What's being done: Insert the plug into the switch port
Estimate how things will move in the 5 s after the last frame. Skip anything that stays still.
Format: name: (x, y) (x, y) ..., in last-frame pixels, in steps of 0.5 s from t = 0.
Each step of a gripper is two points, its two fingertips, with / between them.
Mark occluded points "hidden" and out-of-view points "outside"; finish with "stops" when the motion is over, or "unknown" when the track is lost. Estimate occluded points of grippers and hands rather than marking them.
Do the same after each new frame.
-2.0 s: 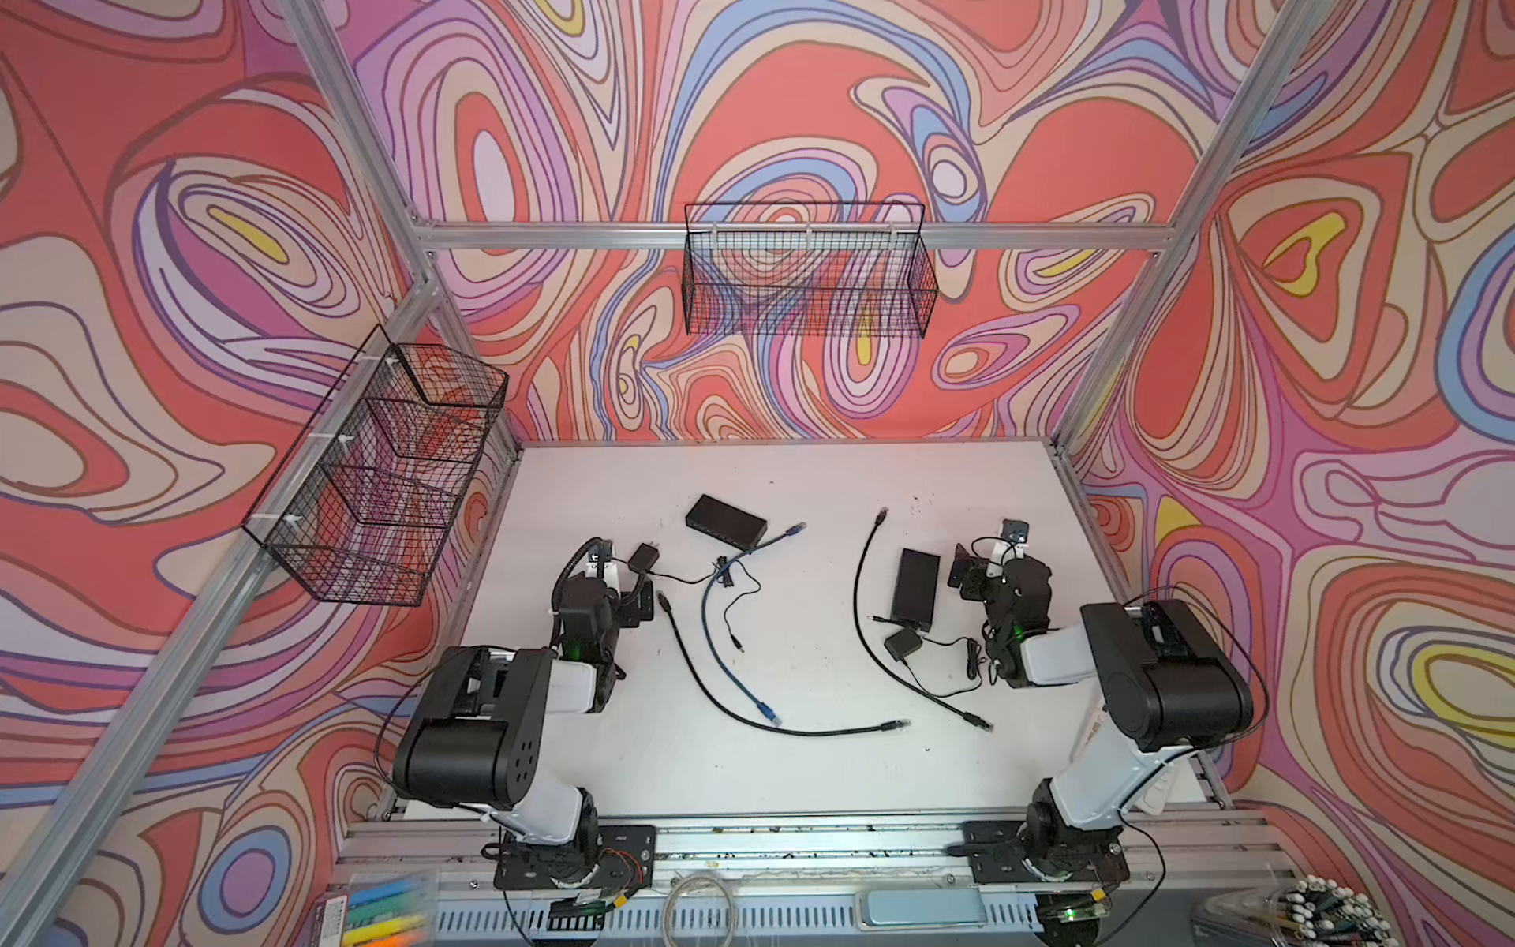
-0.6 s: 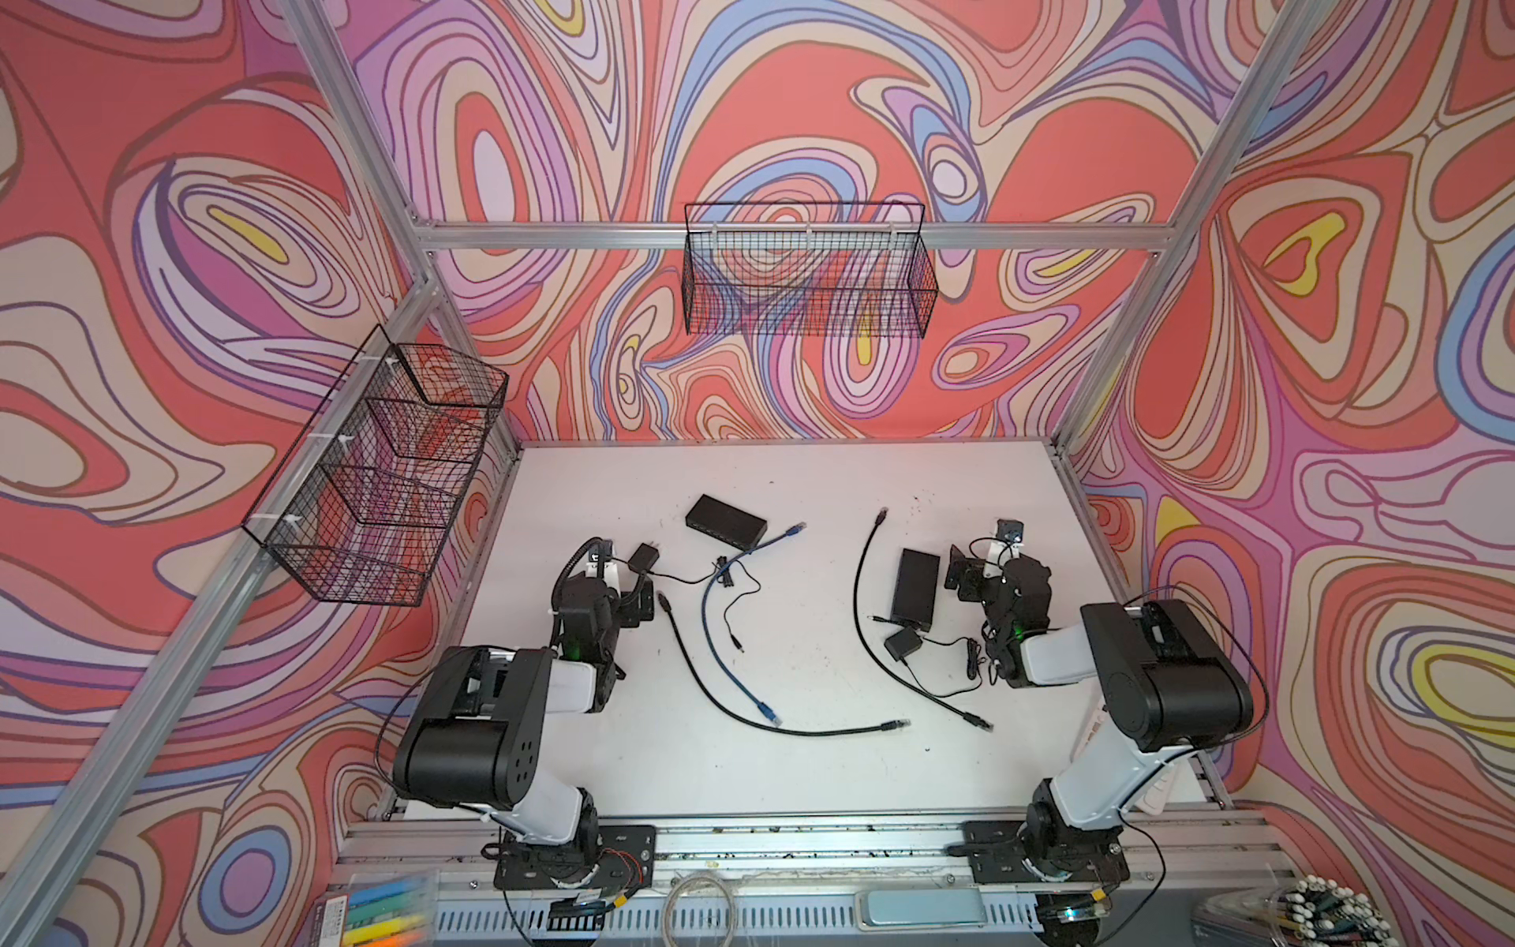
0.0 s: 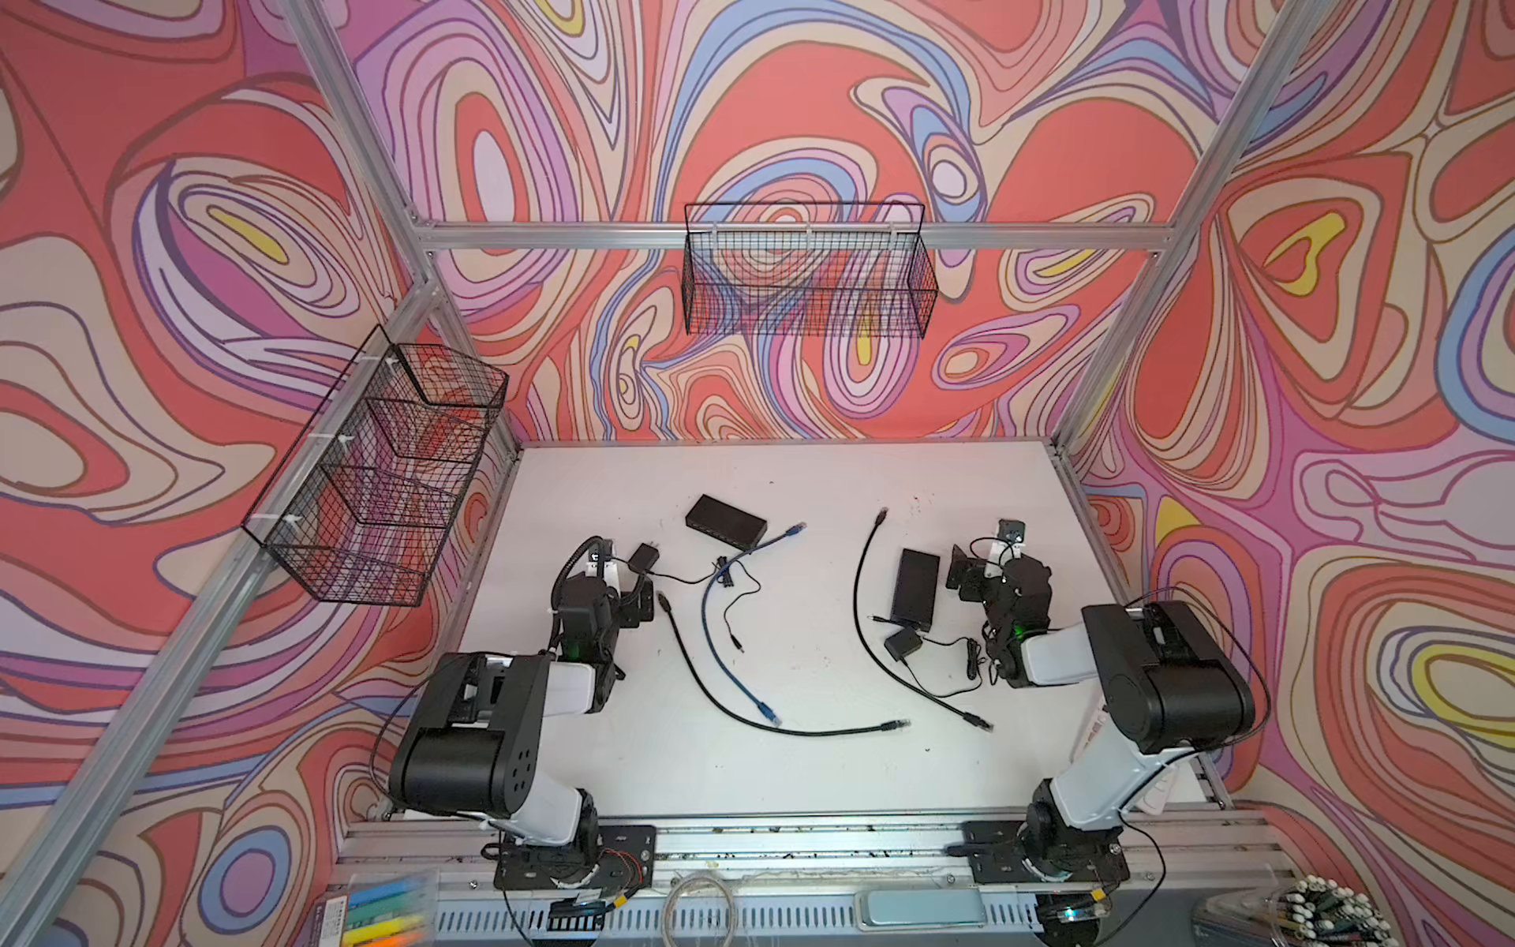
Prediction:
black network switch: (916, 587) (916, 587) (916, 587) (916, 587) (916, 587) (916, 587) (916, 587) (900, 549) (855, 554) (815, 563) (780, 583)
robot's left gripper: (588, 574)/(644, 574) (589, 535)/(649, 533) (606, 575)/(664, 560) (655, 620)/(710, 605) (683, 615)/(737, 604) (671, 609)/(727, 598) (644, 614)/(702, 601) (639, 605)/(699, 593) (663, 598)/(719, 588) (707, 594)/(753, 576) (729, 585)/(767, 564)
robot's right gripper: (955, 549)/(1008, 553) (955, 508)/(1010, 514) (907, 527)/(962, 535) (908, 576)/(962, 590) (893, 586)/(945, 598) (892, 593)/(937, 603) (894, 593)/(929, 601) (880, 552)/(915, 561) (841, 568)/(874, 562) (801, 583)/(832, 569) (758, 598)/(787, 581)

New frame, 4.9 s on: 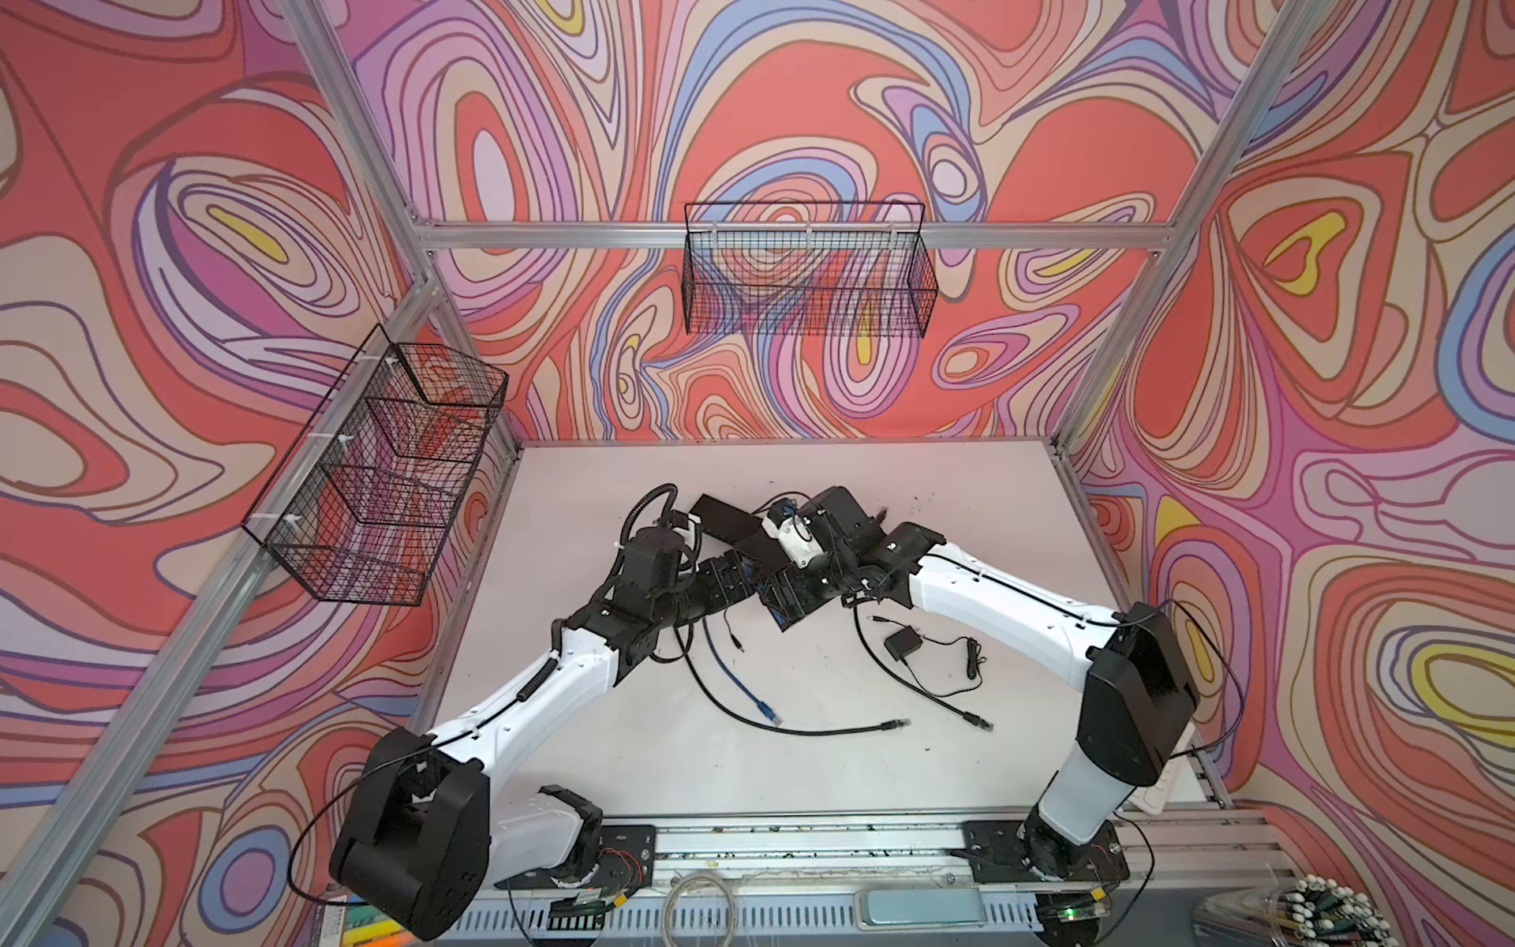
black network switch: (781, 582) (775, 586) (768, 589) (763, 590) (758, 590) (756, 596) (755, 603) (755, 604) (755, 604) (755, 599) (753, 590)
robot's left gripper: (725, 588)/(765, 567) (740, 576)/(769, 557) (752, 573)/(769, 559) (748, 571)/(767, 555) (751, 567)/(759, 561) (752, 575)/(761, 568) stops
robot's right gripper: (764, 599)/(793, 582) (751, 601)/(780, 584) (747, 603)/(775, 585) (745, 598)/(775, 581) (740, 601)/(770, 585) (743, 608)/(784, 587) (749, 615)/(790, 596) (751, 630)/(787, 613) (753, 636)/(781, 623) (754, 630)/(784, 617) (747, 614)/(778, 601)

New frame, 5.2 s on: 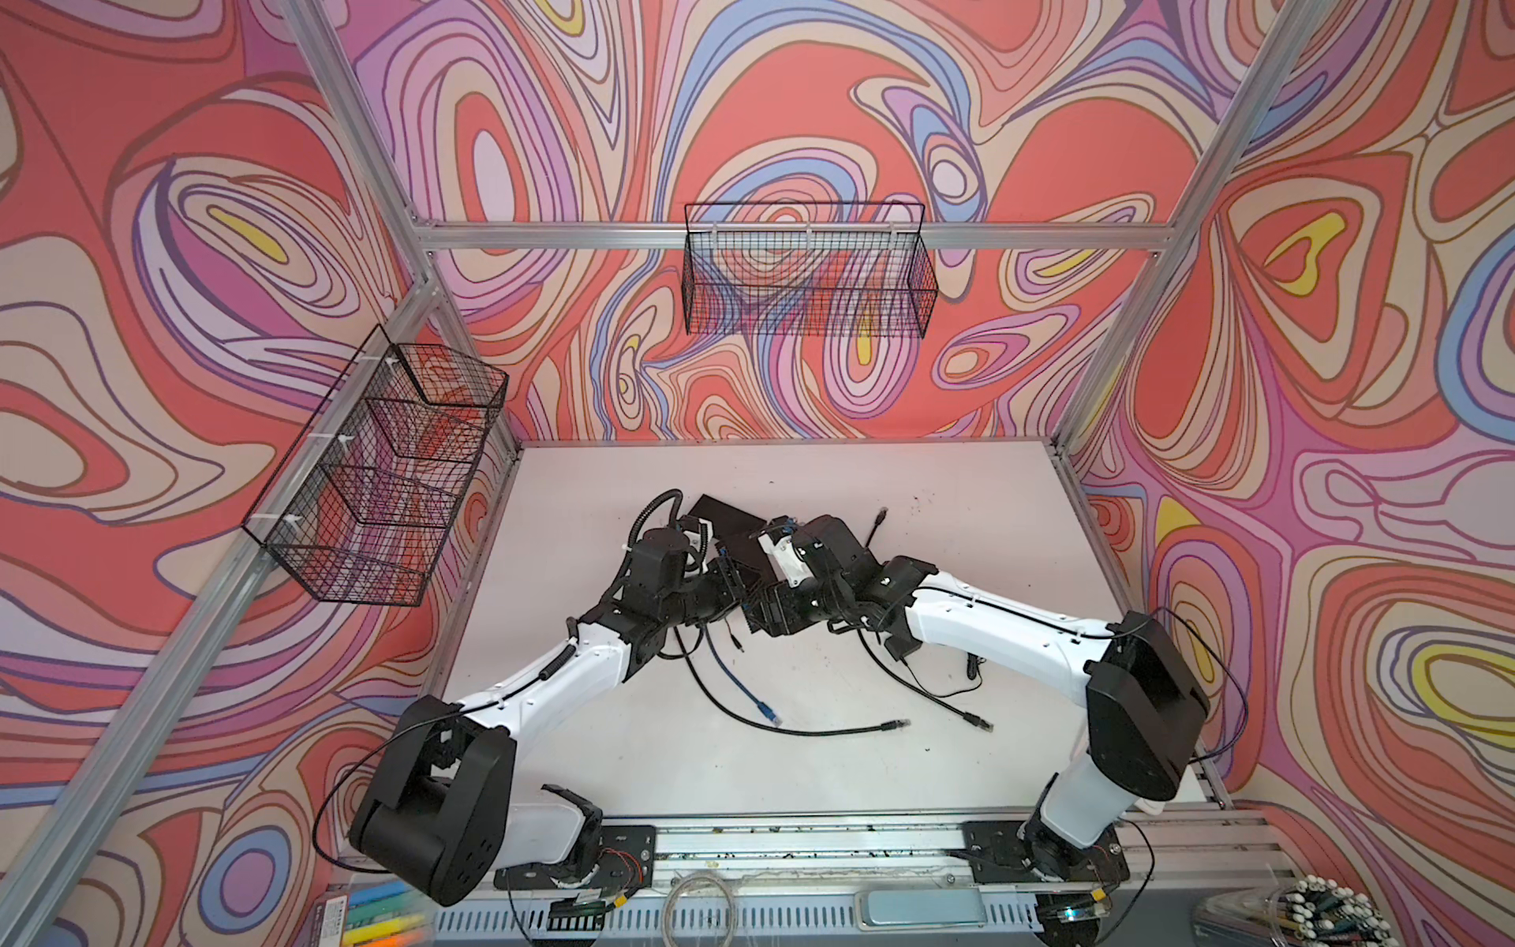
robot's left gripper: (754, 585)/(766, 575) (757, 584)/(765, 578) (747, 589)/(755, 583) (743, 592)/(751, 585) (739, 596)/(748, 590) (732, 601)/(741, 594) stops
robot's right gripper: (748, 613)/(778, 601) (748, 612)/(780, 600) (766, 607)/(815, 589) (853, 602)/(906, 593) (877, 622)/(913, 611) (875, 621)/(898, 611) (881, 627)/(901, 618) (878, 624)/(892, 618) (879, 624)/(890, 620) (884, 622)/(889, 620) (891, 613)/(891, 613)

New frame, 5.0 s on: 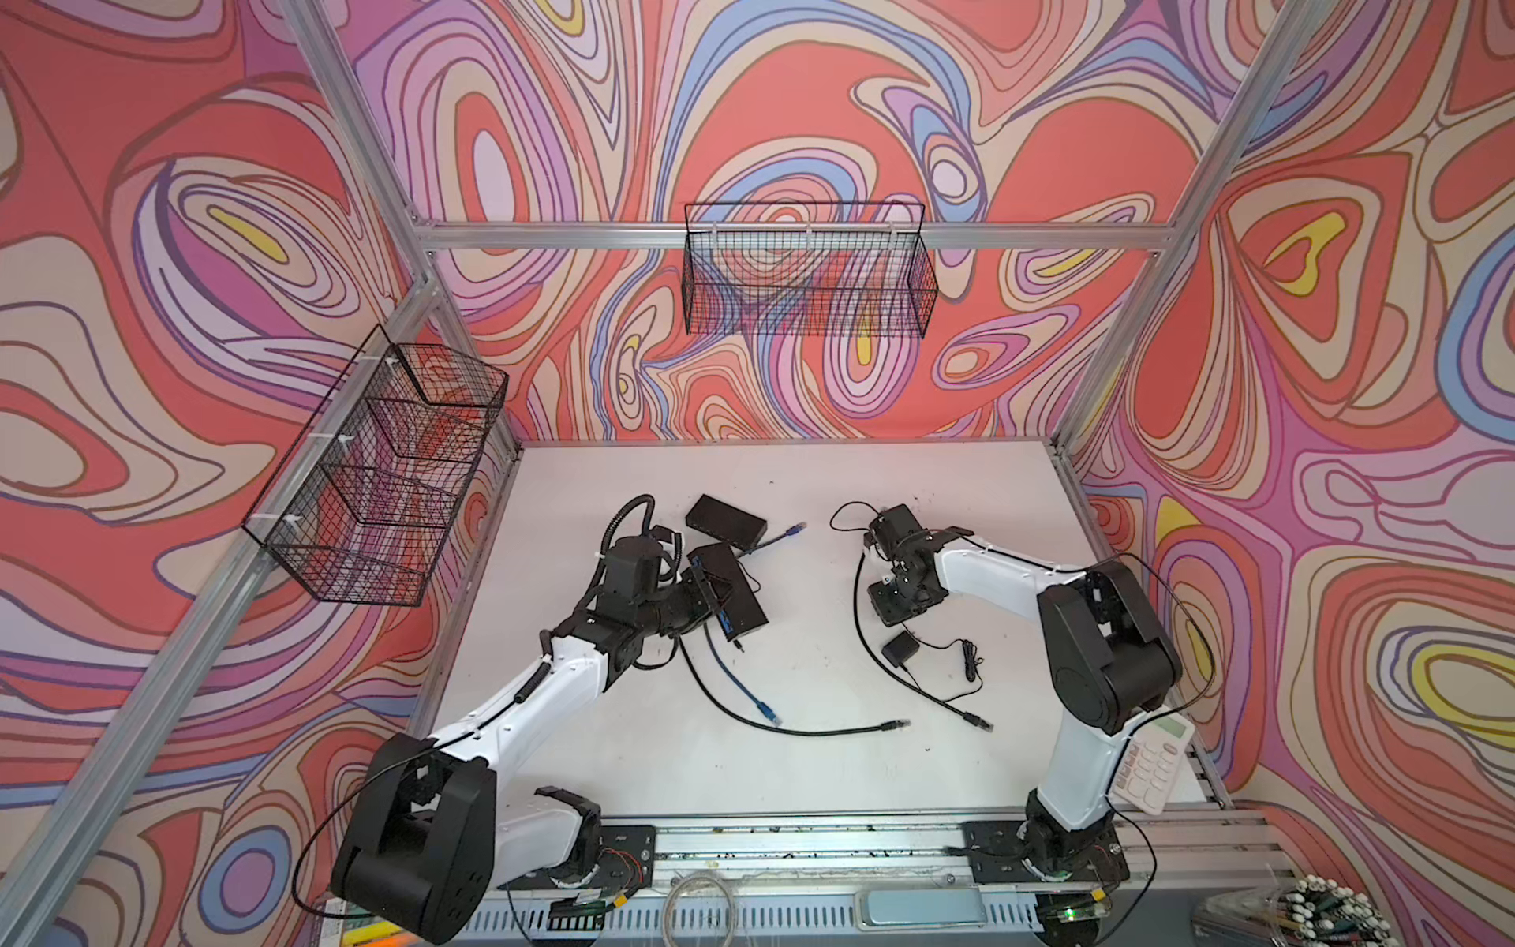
black network switch: (729, 592) (739, 580) (763, 550) (786, 542) stops
black power adapter with cord and plug: (926, 653) (913, 640) (906, 642) (894, 642) stops
robot's left gripper: (728, 593)/(736, 586) (738, 586)/(745, 579) (765, 552)/(772, 545) (787, 547)/(794, 540) stops
robot's right gripper: (892, 612)/(892, 612) (888, 556)/(888, 556) (856, 597)/(856, 597) (830, 611)/(830, 611) (824, 606)/(824, 606) stops

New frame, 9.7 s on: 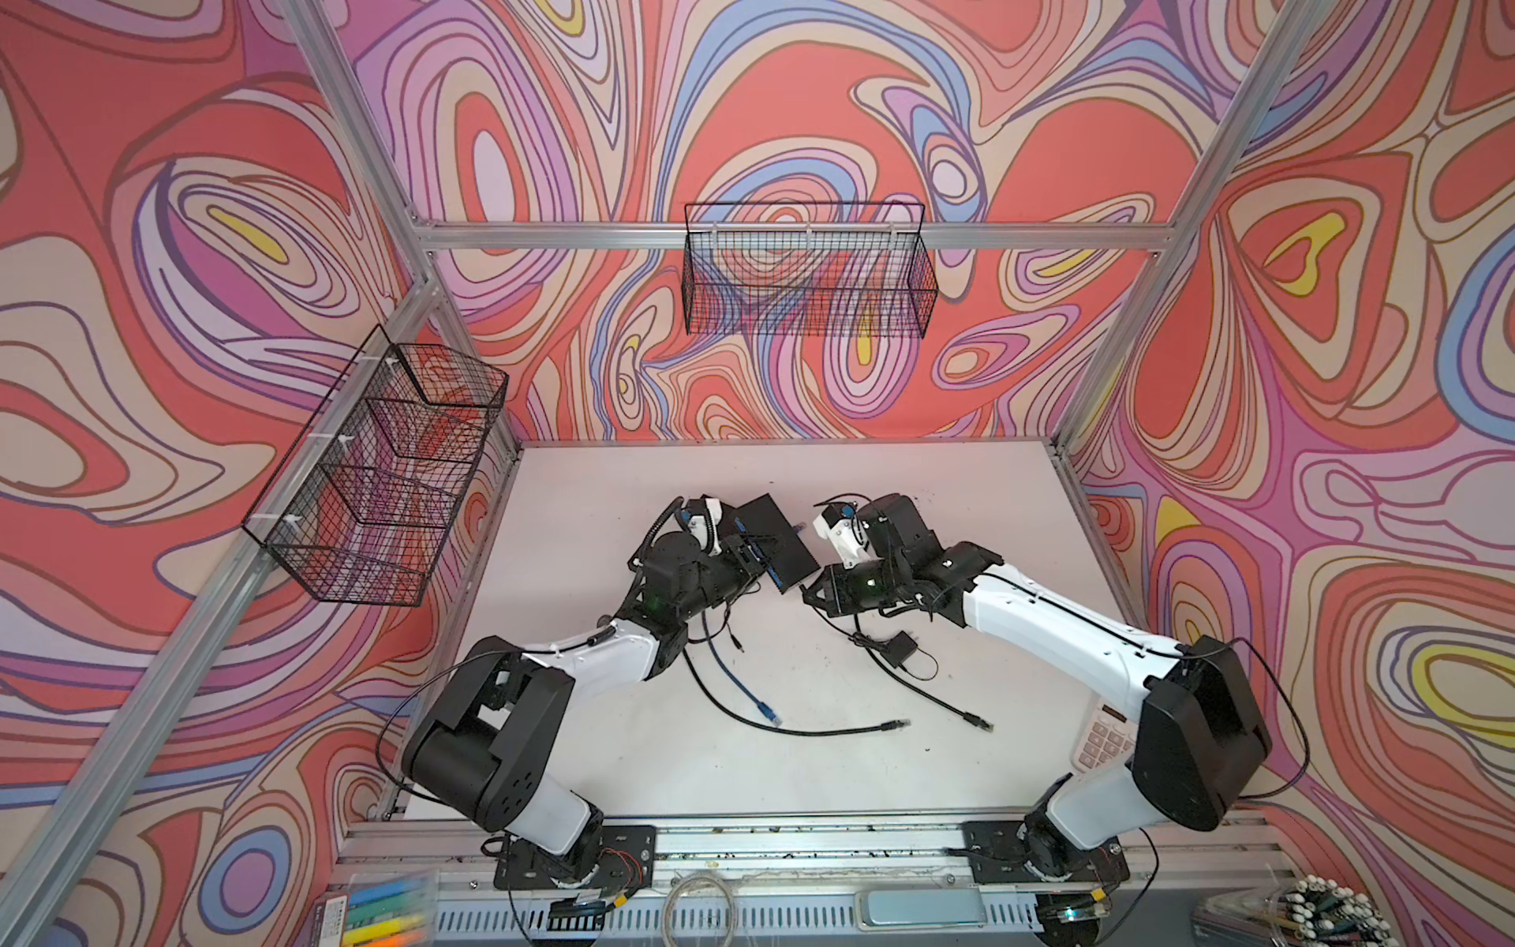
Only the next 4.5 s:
black network switch: (776, 542) (781, 542) (786, 542) (791, 542) (792, 546) (791, 549) (789, 549) (786, 551) (779, 535) (810, 599)
robot's left gripper: (781, 551)/(787, 544) (787, 548)/(792, 543) (790, 553)/(796, 548) (795, 553)/(801, 549) (798, 558)/(803, 553) (797, 559)/(802, 555) (795, 559)/(801, 554) (792, 562)/(799, 557) (786, 544)/(793, 537) (810, 604)/(817, 596)
robot's right gripper: (804, 593)/(804, 593) (806, 594)/(806, 594) (809, 598)/(809, 598) (814, 599)/(814, 599) (816, 603)/(816, 603) (816, 603)/(816, 603) (816, 602)/(816, 602) (813, 602)/(813, 602) (805, 577)/(810, 576) (825, 532)/(847, 525)

